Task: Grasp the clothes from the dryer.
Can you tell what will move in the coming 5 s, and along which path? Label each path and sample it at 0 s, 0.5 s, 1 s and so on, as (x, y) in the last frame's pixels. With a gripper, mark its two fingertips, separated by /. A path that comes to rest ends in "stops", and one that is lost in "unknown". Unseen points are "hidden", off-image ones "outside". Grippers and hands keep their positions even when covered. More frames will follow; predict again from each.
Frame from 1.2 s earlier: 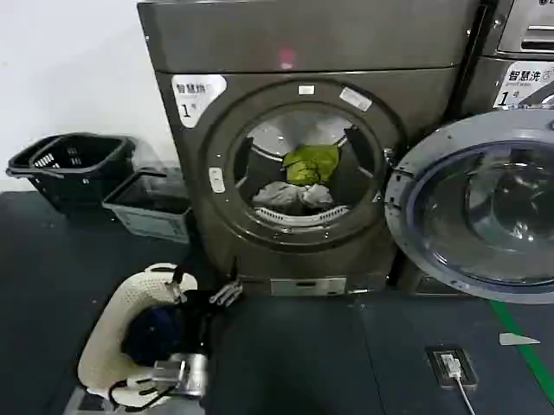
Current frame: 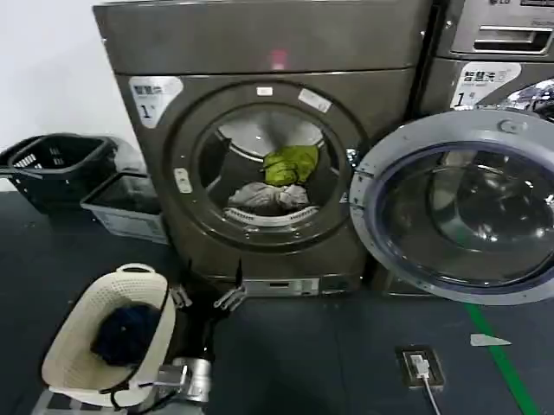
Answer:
white garment with red print: (292, 198) (277, 199) (265, 199) (262, 203) (259, 207) (256, 213) (255, 224) (253, 234) stops
robot's left gripper: (201, 255)/(239, 257) (202, 256)/(240, 258) (206, 254)/(243, 257) (209, 253)/(246, 256) (209, 252)/(247, 256) (190, 246)/(227, 247) (186, 246)/(223, 246) (188, 248)/(225, 248) (186, 232)/(222, 233) (205, 192)/(235, 191) (238, 168)/(263, 172)

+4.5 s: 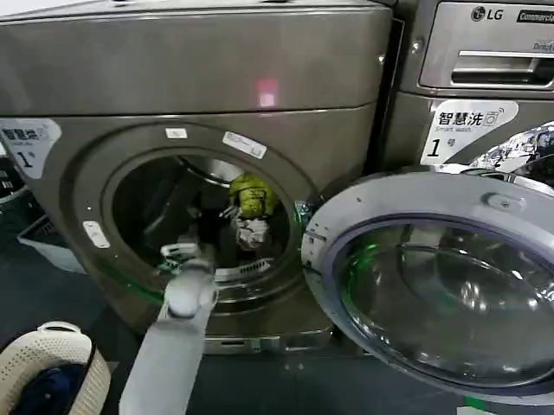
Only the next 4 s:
white garment with red print: (253, 234) (253, 234) (253, 234) (253, 234) (254, 235) (258, 235) (250, 225) (243, 215) (236, 207)
robot's left gripper: (205, 192)/(235, 191) (238, 168)/(263, 172) (271, 200)/(283, 218) (239, 229)/(241, 251) (237, 249)/(237, 250) (246, 244)/(246, 244) (261, 194)/(261, 194) (227, 156)/(227, 156) (214, 157)/(214, 157)

